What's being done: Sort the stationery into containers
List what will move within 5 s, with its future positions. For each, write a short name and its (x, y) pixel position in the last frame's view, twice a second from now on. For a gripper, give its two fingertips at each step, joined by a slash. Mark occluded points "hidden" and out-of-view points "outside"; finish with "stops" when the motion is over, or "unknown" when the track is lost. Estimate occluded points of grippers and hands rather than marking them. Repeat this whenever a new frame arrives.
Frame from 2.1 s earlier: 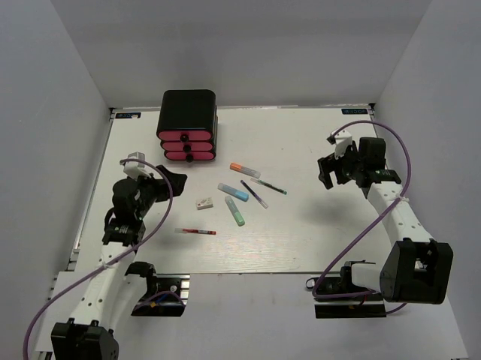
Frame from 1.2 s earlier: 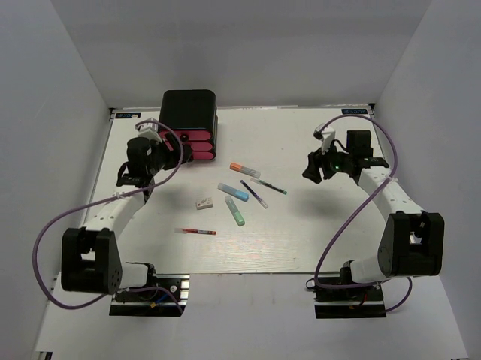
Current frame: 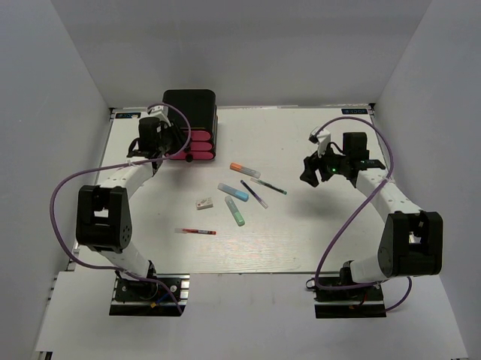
pink top drawer: (186, 124) (185, 135) (184, 141) (184, 142) (184, 142) (184, 142) (184, 142) (184, 144) (183, 147) (183, 150) (183, 151)
blue highlighter: (233, 192) (233, 192) (233, 192) (233, 192) (234, 188) (228, 168) (192, 133) (180, 147) (180, 160) (180, 163) (180, 165)
robot's left gripper: (184, 142)/(190, 140) (180, 161)/(190, 159) (175, 168)/(192, 165) (171, 183)/(189, 179) (172, 193)/(189, 187) (174, 199)/(190, 192) (176, 200)/(191, 193) (176, 198)/(192, 191) (185, 190)/(191, 188) (206, 194)/(213, 192) (233, 206)/(247, 203)
robot's right gripper: (300, 178)/(312, 166) (286, 193)/(294, 175) (245, 187)/(248, 175) (231, 190)/(234, 176) (229, 191)/(231, 185) (220, 164)/(221, 159) (184, 135)/(185, 129) (175, 147)/(177, 134) (195, 121)/(195, 121) (250, 147)/(256, 139) (268, 159)/(275, 151)

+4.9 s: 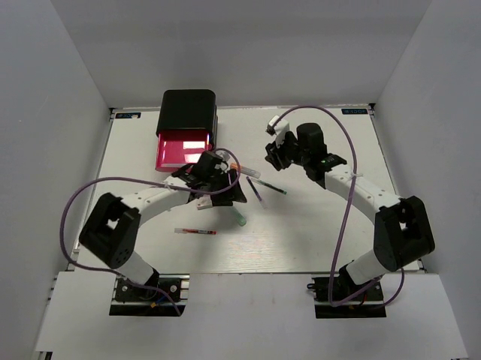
green highlighter: (234, 212) (235, 212) (237, 211) (228, 166) (193, 152) (185, 157) (180, 160) stops
orange highlighter: (245, 170) (245, 170) (245, 170) (245, 170) (245, 170) (245, 170) (245, 170) (245, 170) (237, 156) (208, 140) (184, 153)
robot's left gripper: (233, 203)/(246, 200) (231, 212)/(247, 209) (236, 212)/(239, 211) (231, 167)/(235, 166) (187, 147)/(190, 145) (176, 151)/(189, 139) (167, 154)/(184, 142) (169, 198)/(186, 187) (176, 205)/(191, 196) (174, 199)/(189, 190) (175, 193)/(187, 186)
robot's right gripper: (266, 158)/(273, 150) (272, 160)/(280, 152) (277, 160)/(285, 153) (277, 165)/(286, 157) (276, 165)/(284, 156) (270, 172)/(278, 159) (242, 168)/(247, 153) (240, 174)/(243, 164) (237, 162)/(238, 157) (194, 134)/(195, 127) (176, 146)/(178, 131)

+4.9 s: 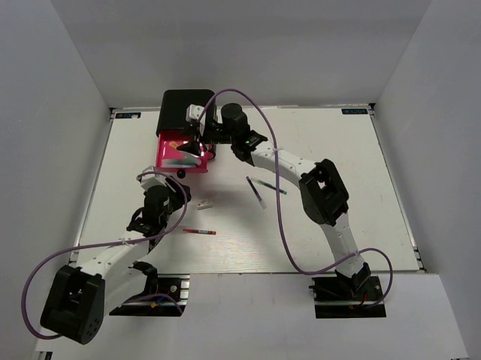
pink top drawer: (183, 151) (183, 150) (184, 142) (185, 132) (186, 123) (185, 119) stops
blue highlighter: (180, 165) (180, 164) (181, 154) hidden hidden hidden hidden hidden hidden hidden hidden
orange highlighter: (185, 152) (181, 159) (181, 151) (182, 137) hidden hidden hidden hidden hidden hidden hidden
robot's left gripper: (174, 194)/(187, 187) (179, 182)/(187, 178) (184, 167)/(189, 164) (189, 152)/(191, 151) (193, 139)/(195, 138) (191, 135)/(192, 134) (190, 156)/(199, 150) (176, 156)/(187, 148) (182, 153)/(193, 147) (182, 147)/(191, 141) (183, 147)/(189, 143)
robot's right gripper: (177, 147)/(179, 134) (189, 138)/(192, 127) (242, 142)/(247, 132) (259, 152)/(264, 143) (269, 154)/(275, 145) (273, 154)/(279, 146) (275, 159)/(281, 151) stops

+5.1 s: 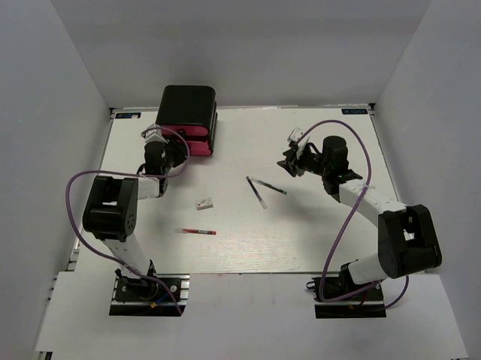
pink middle drawer: (184, 137) (183, 147) stops
green pen: (269, 186) (269, 186) (269, 186) (268, 186) (256, 178) (201, 145) (178, 155) (186, 155) stops
purple pen: (256, 192) (256, 192) (256, 192) (256, 193) (251, 201) stops
red pen: (195, 231) (195, 231) (195, 231) (195, 231) (195, 231) (195, 231) (195, 231) (195, 231) (195, 231) (193, 224) (189, 157)
robot's left gripper: (182, 150)/(188, 146) (177, 165)/(188, 159) (167, 166)/(181, 160) (172, 204)/(182, 190) (178, 227)/(188, 208) (184, 235)/(193, 217) (187, 239)/(195, 223) (188, 243)/(196, 226) (191, 239)/(197, 226) (193, 223)/(194, 222) (189, 159)/(189, 158)
robot's right gripper: (277, 162)/(283, 153) (274, 173)/(281, 159) (272, 187)/(275, 176) (270, 191)/(271, 187) (264, 179)/(265, 178) (202, 143)/(202, 141) (181, 155)/(181, 153) (185, 153)/(185, 143) (203, 148)/(205, 138) (240, 157)/(243, 146) (253, 188)/(255, 174)

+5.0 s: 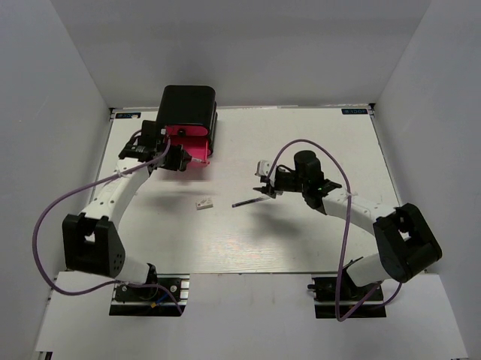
purple pen: (251, 201) (251, 201) (251, 201) (251, 201) (250, 200) (242, 188) (206, 150) (186, 151) (185, 150) (186, 163) (186, 162)
red pen: (189, 157) (183, 146) hidden hidden hidden hidden hidden hidden hidden hidden hidden
robot's left gripper: (189, 159)/(189, 158) (184, 147)/(184, 146) (184, 153)/(185, 142) (170, 150)/(176, 136) (160, 192)/(170, 175) (164, 206)/(173, 189) (171, 213)/(178, 195) (172, 213)/(179, 195) (173, 214)/(180, 196) (178, 203)/(179, 201) (183, 181)/(184, 180)
robot's right gripper: (253, 188)/(255, 174) (255, 189)/(257, 176) (255, 195)/(256, 179) (248, 196)/(245, 183) (252, 205)/(250, 197) (243, 188)/(243, 188) (199, 142)/(199, 142) (183, 149)/(183, 149) (183, 151)/(183, 147) (187, 147)/(187, 146) (229, 136)/(229, 135)

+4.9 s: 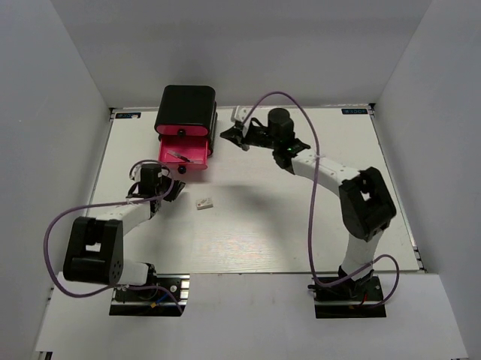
pink middle drawer: (183, 152) (185, 149) (187, 141) (189, 133) (190, 131) stops
green pen: (185, 158) (186, 158) (185, 147) hidden hidden hidden hidden hidden hidden hidden hidden
purple pen: (186, 163) (187, 161) (189, 150) hidden hidden hidden hidden hidden hidden hidden hidden
robot's left gripper: (183, 185)/(183, 184) (183, 180)/(186, 172) (183, 172)/(187, 162) (184, 163)/(189, 151) (186, 156)/(189, 147) (191, 157)/(193, 151) (193, 159)/(196, 152) (192, 158)/(195, 151) (192, 154)/(193, 149) (190, 168)/(191, 165) (185, 180)/(190, 167)
robot's right gripper: (220, 135)/(220, 135) (248, 142)/(248, 141) (258, 150)/(258, 149) (263, 152)/(263, 152) (265, 156)/(265, 156) (266, 157)/(266, 157) (268, 157)/(268, 157) (269, 157)/(269, 156) (270, 156)/(270, 156) (269, 157)/(270, 157) (247, 190)/(245, 175)

